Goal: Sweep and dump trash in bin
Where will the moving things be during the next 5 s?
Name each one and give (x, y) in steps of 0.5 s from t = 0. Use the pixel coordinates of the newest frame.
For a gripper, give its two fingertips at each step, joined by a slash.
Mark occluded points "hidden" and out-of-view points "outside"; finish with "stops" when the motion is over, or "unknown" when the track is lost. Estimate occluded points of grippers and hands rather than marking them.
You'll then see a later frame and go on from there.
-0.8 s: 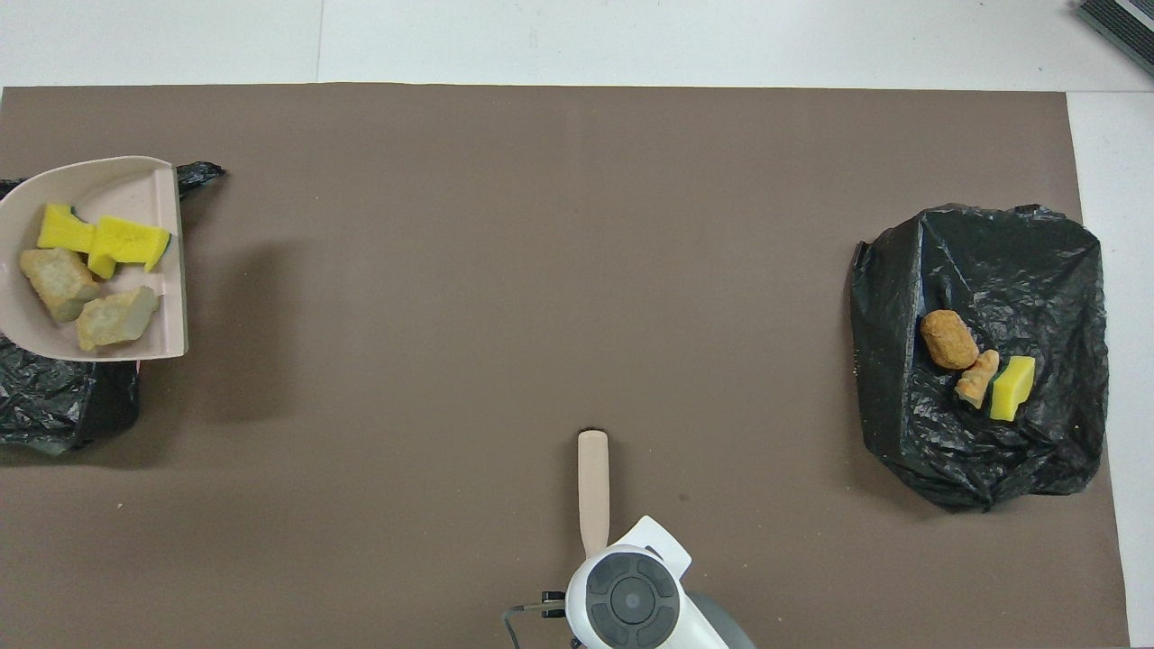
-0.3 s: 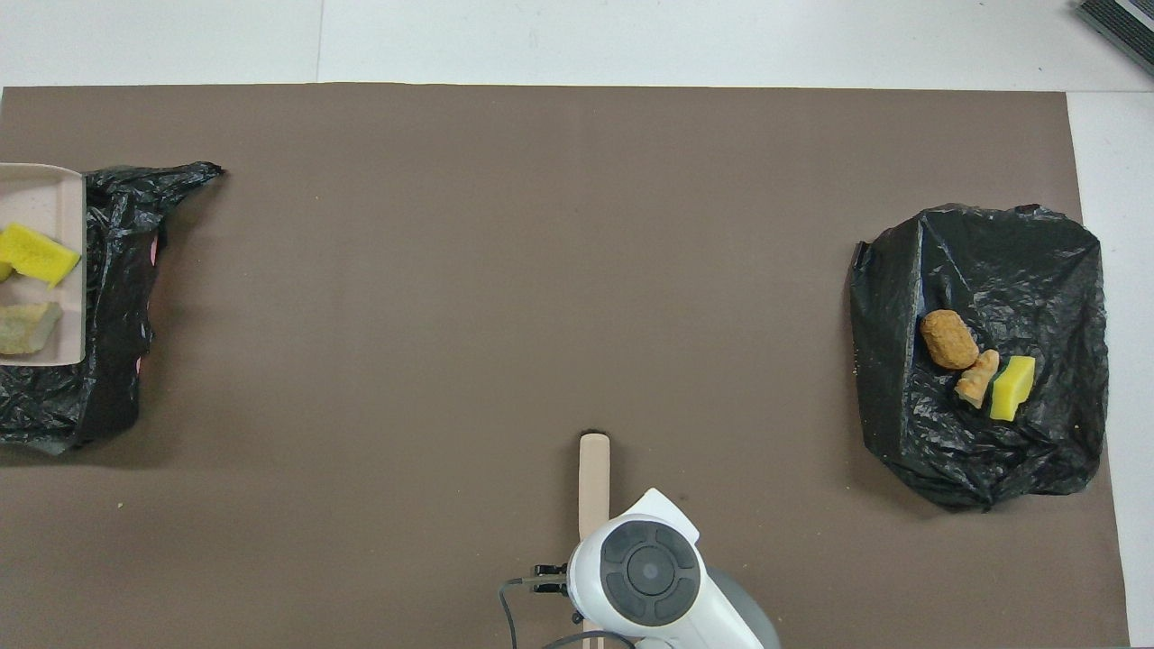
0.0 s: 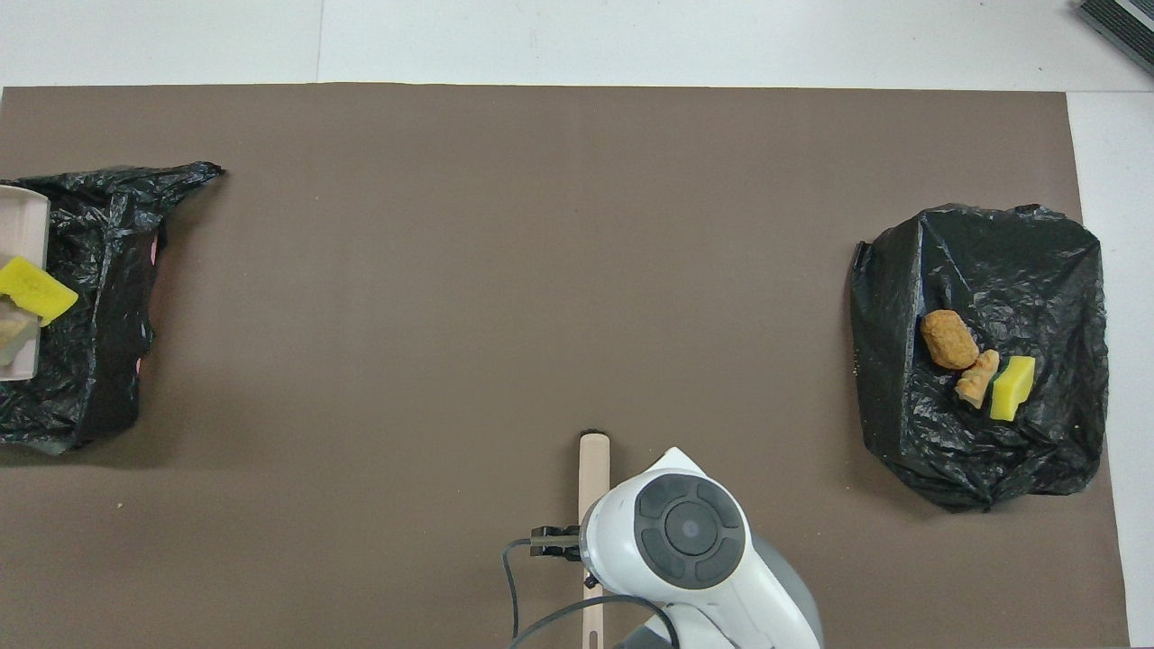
beige dustpan: (4, 283) hidden hidden (8, 306) (115, 280) (244, 263) (381, 263) (496, 257) (575, 265) (584, 247) (584, 247)
large yellow sponge piece: (36, 290) (56, 302) (65, 306) (65, 306) (65, 306) hidden (65, 306) stops
pale stone-like chunk: (9, 332) (17, 351) (20, 359) hidden (20, 359) hidden (20, 359) stops
robot's left gripper: outside outside outside outside outside (149, 353)/(128, 334) (325, 369)/(300, 360) (511, 355)/(487, 351) (585, 354)/(563, 354) (601, 326)/(558, 328) (520, 277)/(448, 281)
robot's right gripper: (642, 536)/(566, 533) (755, 468)/(672, 466) (940, 391)/(849, 401) (1048, 353)/(947, 352) (1089, 311)/(986, 304) (1110, 301)/(1007, 292) outside/(1046, 324) stops

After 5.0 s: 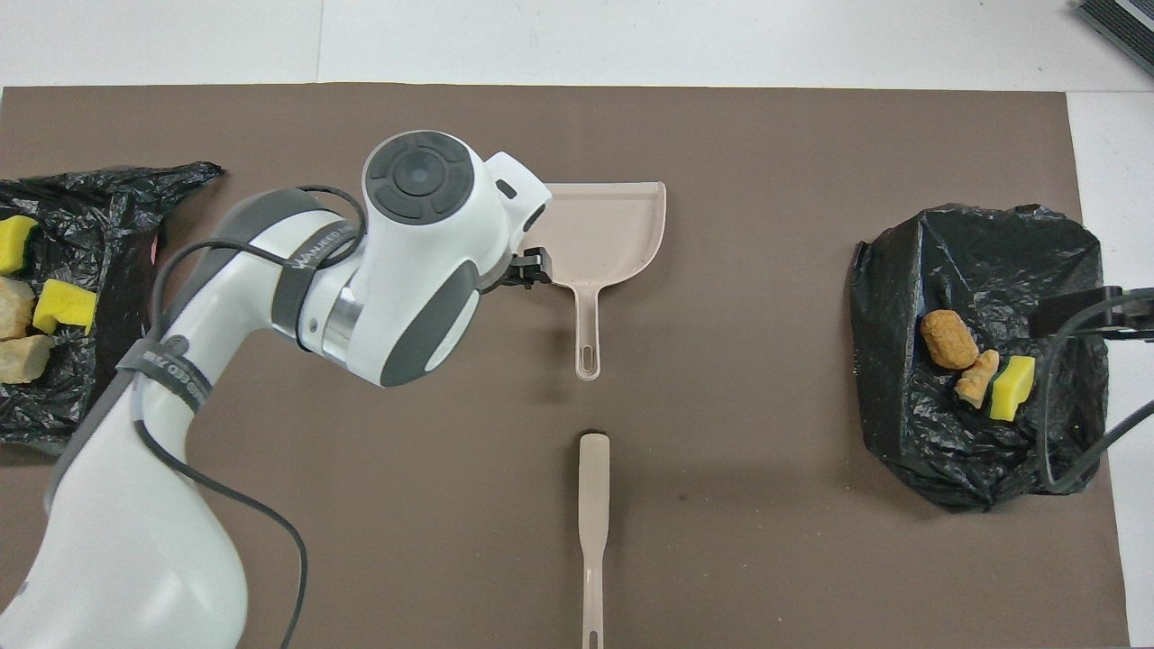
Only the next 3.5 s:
robot's left gripper: (522, 278)/(449, 282) (406, 242)/(331, 242) (232, 227)/(144, 224) (193, 258)/(100, 256) (178, 293)/(80, 292) (159, 305)/(59, 305) stops

